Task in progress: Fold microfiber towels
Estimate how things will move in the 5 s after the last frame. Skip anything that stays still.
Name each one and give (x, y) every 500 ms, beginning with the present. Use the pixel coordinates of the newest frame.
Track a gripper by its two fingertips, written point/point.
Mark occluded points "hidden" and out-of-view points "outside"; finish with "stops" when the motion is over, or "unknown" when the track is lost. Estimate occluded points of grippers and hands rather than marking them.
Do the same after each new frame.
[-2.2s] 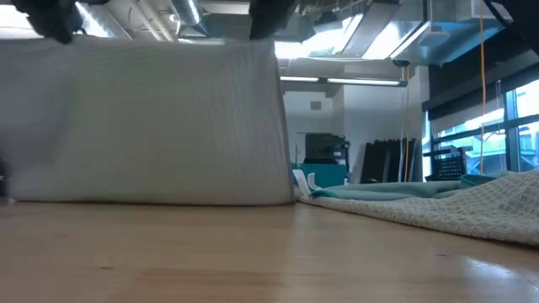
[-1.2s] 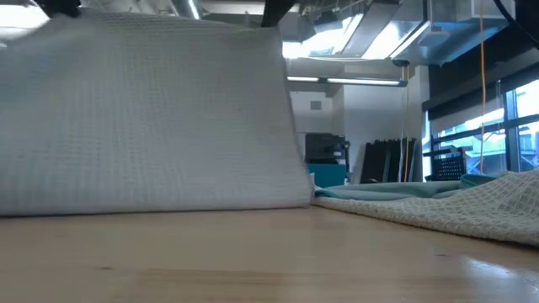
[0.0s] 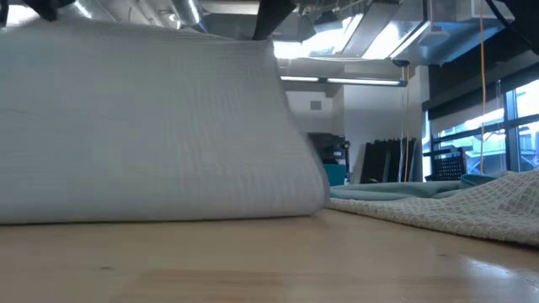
white waffle-weave towel: (151, 126) (156, 113) (161, 99) (155, 95) (145, 93) (155, 99) (163, 121) (168, 145) (163, 173) (159, 198) (173, 207)
robot's left gripper: (49, 23)/(49, 23) outside outside outside outside outside outside outside outside outside outside
robot's right gripper: (260, 46)/(260, 46) (255, 25)/(255, 24) outside outside (249, 1)/(250, 1) (273, 27)/(273, 27) (311, 64)/(310, 65) (305, 70)/(305, 70) (263, 120)/(262, 120) (273, 180)/(273, 180) (264, 176)/(264, 175)

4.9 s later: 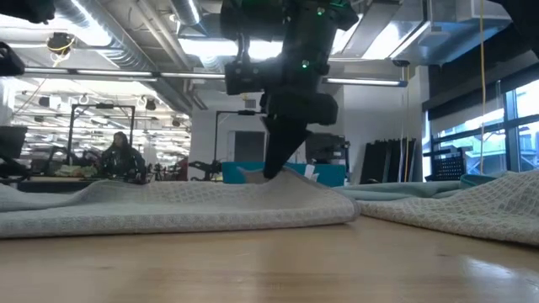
white waffle-weave towel: (173, 207) (174, 205) (173, 207) (173, 208) (171, 208) (169, 208) (160, 208) (151, 209) stops
robot's right gripper: (269, 177)/(269, 177) (265, 176)/(264, 173) (281, 172)/(278, 161) (275, 155)/(273, 142) (272, 156)/(271, 144) (268, 156)/(268, 145) (263, 158)/(264, 148) (258, 158)/(259, 149) (256, 158)/(256, 150) (254, 157)/(254, 149) (248, 158)/(247, 152)

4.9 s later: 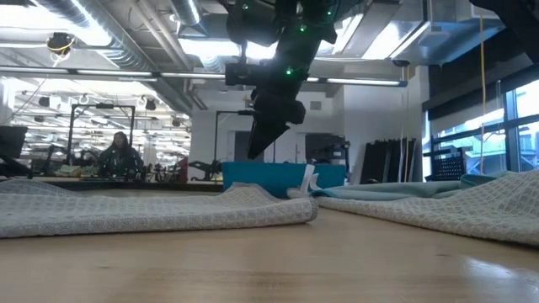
white waffle-weave towel: (150, 210) (150, 210) (150, 210) (150, 210) (149, 210) (147, 209) (145, 209) (128, 177) (129, 145) (135, 114) (164, 100)
robot's right gripper: (251, 158)/(250, 151) (267, 140)/(252, 140) (290, 196)/(267, 187) (295, 216)/(277, 201) (288, 217)/(278, 207) (287, 230)/(278, 221) (282, 227)/(281, 226) (264, 190)/(263, 189) (249, 66)/(249, 65) (262, 39)/(262, 39) outside

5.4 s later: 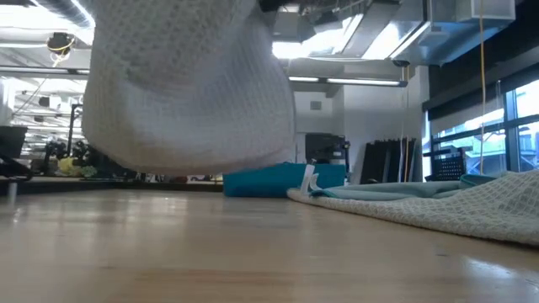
white waffle-weave towel: (187, 88) (187, 95) (177, 94) (172, 95) (173, 99) (201, 98) (220, 95) (224, 96) (219, 98) stops
robot's left gripper: outside outside outside outside outside (198, 1)/(198, 1) outside outside stops
robot's right gripper: (262, 11)/(262, 11) outside outside (213, 10)/(213, 10) (207, 1)/(207, 1) outside outside outside outside outside outside

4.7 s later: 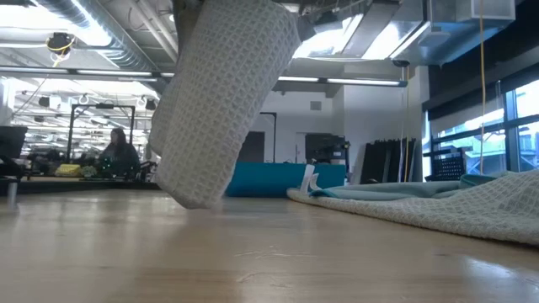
white waffle-weave towel: (218, 99) (215, 100) (216, 102) (218, 105) (219, 106) (220, 108) (219, 108) (212, 109) (191, 106) (161, 118) (158, 121)
robot's left gripper: outside outside outside outside outside outside outside/(212, 0) outside (181, 4)/(181, 4) (126, 20)/(126, 20) (125, 57)/(125, 57)
robot's right gripper: outside outside outside outside outside outside outside outside outside (225, 41)/(225, 41) (247, 68)/(247, 68)

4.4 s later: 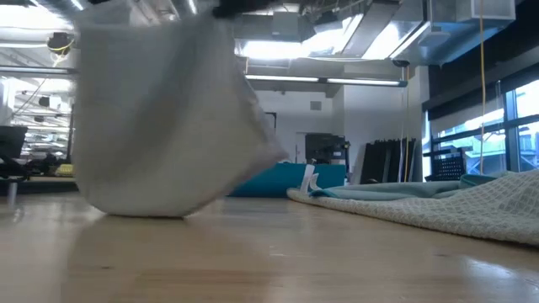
white waffle-weave towel: (162, 118) (159, 121) (156, 124) (160, 170) (147, 183) (159, 207) (168, 226) stops
robot's left gripper: (123, 17)/(123, 17) (131, 56)/(131, 56) (88, 26)/(88, 26) outside outside outside outside outside outside outside outside
robot's right gripper: (216, 20)/(216, 20) (245, 68)/(245, 68) (242, 72)/(242, 72) (298, 124)/(297, 124) (324, 203)/(318, 205) (339, 202)/(324, 209) (230, 58)/(225, 77) outside (81, 17)/(114, 34) (94, 25)/(127, 43) (87, 0)/(128, 27)

